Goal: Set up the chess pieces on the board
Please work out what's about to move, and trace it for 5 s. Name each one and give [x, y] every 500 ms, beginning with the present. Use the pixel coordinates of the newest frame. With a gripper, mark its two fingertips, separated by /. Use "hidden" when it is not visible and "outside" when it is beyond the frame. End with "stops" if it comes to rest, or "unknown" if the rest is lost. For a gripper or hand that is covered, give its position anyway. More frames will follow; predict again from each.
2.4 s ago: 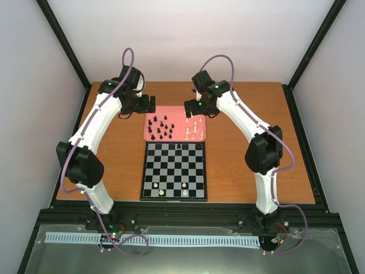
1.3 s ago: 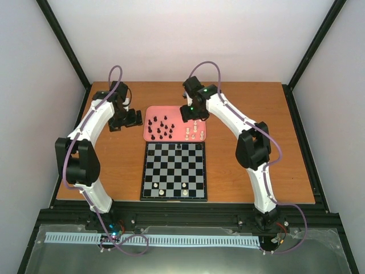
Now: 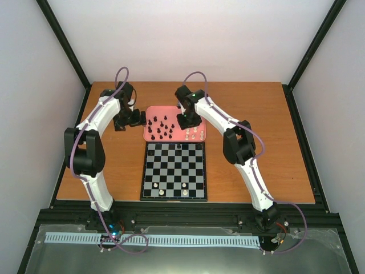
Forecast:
robot's right gripper: [182, 130]/[189, 128] [183, 131]/[190, 129] [184, 132]/[190, 130] [185, 132]/[189, 131] [186, 130]/[187, 130] [180, 128]/[182, 127] [172, 170]/[173, 170] [168, 186]/[169, 185] [166, 188]/[167, 187] [168, 191]/[168, 190] [168, 192]/[169, 191]

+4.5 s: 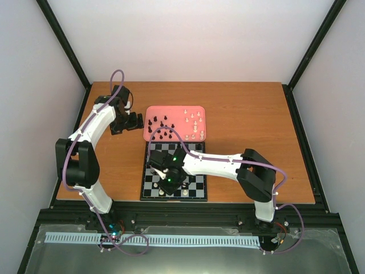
robot's right gripper: [168, 191]/[169, 190] [168, 192]/[169, 191] [168, 193]/[170, 191] [167, 193]/[171, 188] [164, 182]/[172, 174] [186, 130]/[196, 127] [193, 122]/[201, 121] [192, 127]/[200, 125] [193, 128]/[199, 127] [192, 129]/[197, 127] [195, 129]/[196, 128]

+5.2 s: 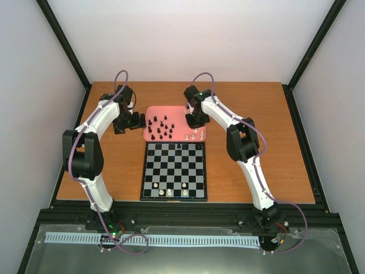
white chess king: [195, 128] hidden hidden hidden hidden hidden hidden hidden hidden [177, 192] [177, 192]
robot's right gripper: [195, 128]/[196, 128] [192, 116]/[193, 116] [181, 160]/[182, 159] [173, 181]/[174, 180] [174, 187]/[175, 186] [174, 190]/[175, 189] [175, 191]/[176, 190] [175, 191]/[176, 190] [174, 192]/[178, 188] [171, 188]/[177, 181] [178, 152]/[187, 147]

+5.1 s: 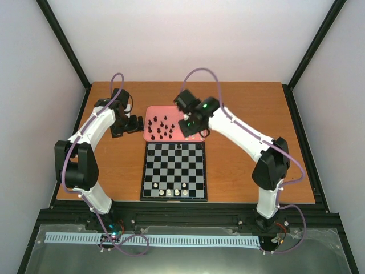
robot's right gripper: [185, 132]/[194, 128] [199, 126]/[207, 124] [195, 128]/[201, 126] [189, 132]/[194, 131] [190, 138]/[197, 136] [191, 138]/[195, 136] [192, 135]/[193, 134] [191, 130]/[192, 130] [197, 172]/[198, 171] [190, 188]/[191, 187] [190, 191]/[191, 190]

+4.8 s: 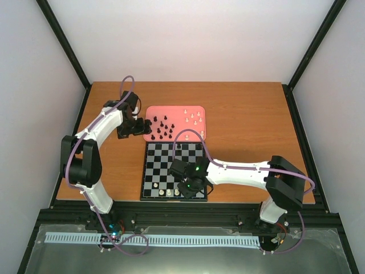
robot's right gripper: [188, 190]/[189, 190] [191, 191]/[192, 191] [190, 193]/[194, 190] [189, 190]/[197, 185] [192, 160]/[201, 157] [185, 139]/[193, 136] [183, 134]/[190, 132] [183, 138]/[190, 135] [187, 137]/[188, 137] [185, 131]/[187, 130] [193, 146]/[195, 146]

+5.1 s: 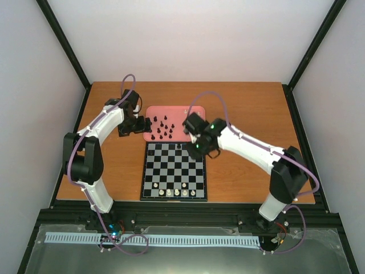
robot's right gripper: [194, 154]/[196, 153] [202, 180]/[203, 180] [198, 188]/[200, 188] [197, 190]/[198, 190] [197, 191]/[199, 189] [197, 191]/[204, 187] [196, 186]/[204, 182] [199, 140]/[207, 139] [200, 129]/[206, 128] [199, 134]/[205, 133] [197, 132]/[203, 131]

